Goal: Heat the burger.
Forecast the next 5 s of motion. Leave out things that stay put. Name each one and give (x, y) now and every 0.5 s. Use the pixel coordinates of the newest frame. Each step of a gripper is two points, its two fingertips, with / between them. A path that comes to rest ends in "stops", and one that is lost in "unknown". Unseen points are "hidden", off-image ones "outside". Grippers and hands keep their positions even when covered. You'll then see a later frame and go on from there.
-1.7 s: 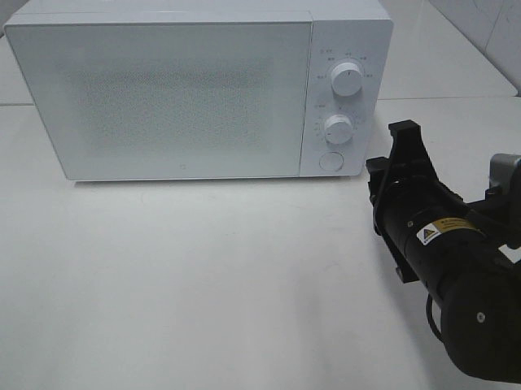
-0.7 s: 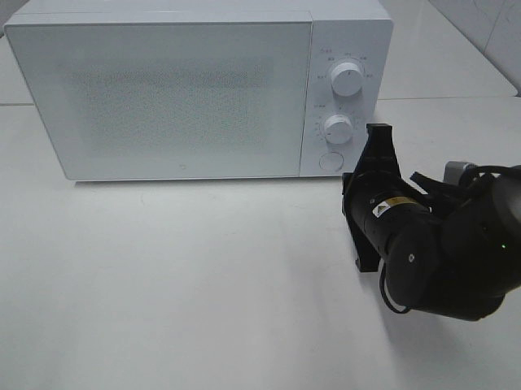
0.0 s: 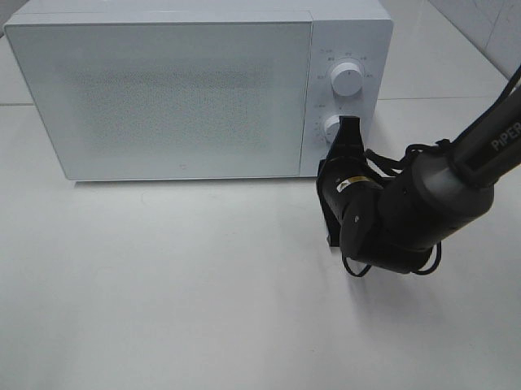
white microwave door: (168, 101) (168, 101) (168, 101) (155, 129) (120, 168) (102, 181) stops
right gripper: (331, 163)/(331, 169) (330, 160)/(330, 166) (330, 159)/(330, 164) (330, 158)/(330, 164) (331, 158)/(331, 164) (326, 171)/(328, 177) (315, 193)/(320, 198) (305, 215)/(312, 218) (325, 250)/(334, 256) (352, 283)/(361, 293) (362, 218)/(357, 245)

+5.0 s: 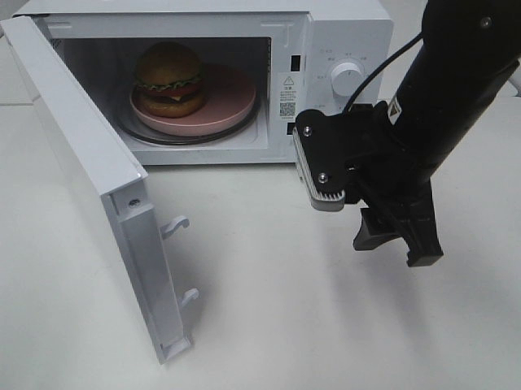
pink plate: (194, 100) (194, 100) (194, 100) (194, 100) (194, 100) (194, 100) (194, 100) (194, 100) (196, 103) (199, 106) (198, 112)
burger: (169, 80) (169, 80) (169, 80) (169, 80) (169, 80) (169, 80) (169, 80) (169, 80) (171, 83) (172, 88) (168, 96)
right gripper: (362, 218)/(357, 245) (359, 193)/(348, 219) (327, 167)/(315, 194) (275, 140)/(265, 168) (242, 133)/(233, 162) (216, 126)/(209, 157) (200, 122)/(194, 153) (190, 120)/(184, 151) (192, 132)/(190, 141) (203, 134)/(202, 143) (213, 140)/(211, 149)

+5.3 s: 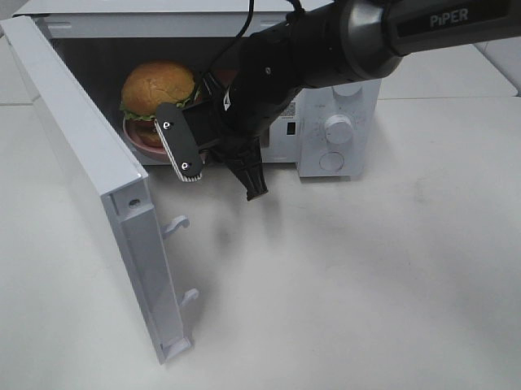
pink plate: (194, 119) (198, 123) (217, 141) (263, 161) (308, 181) (376, 185) (449, 185) (510, 187) hidden hidden hidden
burger: (160, 103) (164, 110) (184, 128) (231, 143) (279, 158) (346, 155) (419, 148) (504, 150) hidden hidden hidden
right gripper: (217, 147)/(216, 157) (231, 155)/(230, 166) (259, 178)/(257, 189) (301, 209)/(304, 223) (344, 240)/(350, 257) (402, 246)/(407, 265) (464, 245)/(467, 266) (512, 249)/(513, 270) (519, 261)/(519, 281) (519, 275)/(519, 294) (519, 290)/(518, 306)

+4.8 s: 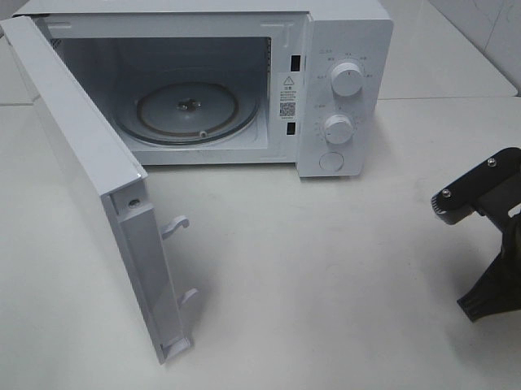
right gripper: (519, 288)/(519, 305) (514, 292)/(513, 307) (507, 295)/(505, 309) (497, 277)/(487, 292) (486, 241)/(472, 276) (509, 245)/(504, 281) (519, 248)/(519, 284) outside outside outside outside

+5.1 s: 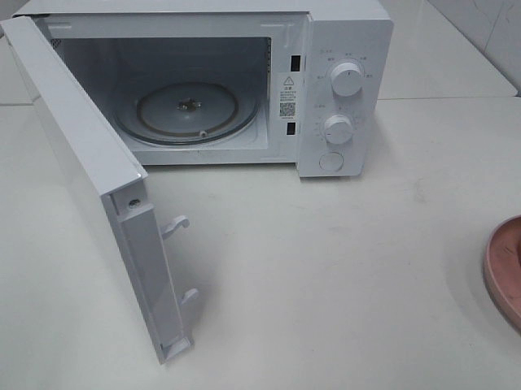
white microwave door: (99, 183) (99, 183) (99, 183) (99, 183) (99, 183) (99, 183) (99, 183) (102, 181) (122, 169) (165, 116) (168, 106)
left gripper: outside outside outside outside outside outside outside outside (76, 145)/(80, 152) (164, 117)/(170, 123) (215, 95)/(221, 100)

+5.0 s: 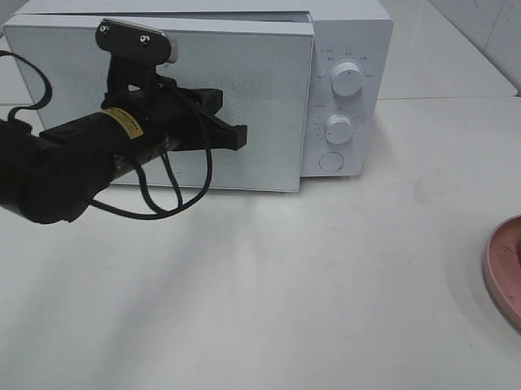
left gripper: (215, 95)/(221, 100) (245, 87)/(252, 91) (253, 79)/(260, 83) (242, 119)/(250, 123) (242, 233)/(252, 237) (135, 241)/(143, 242) outside outside outside outside outside

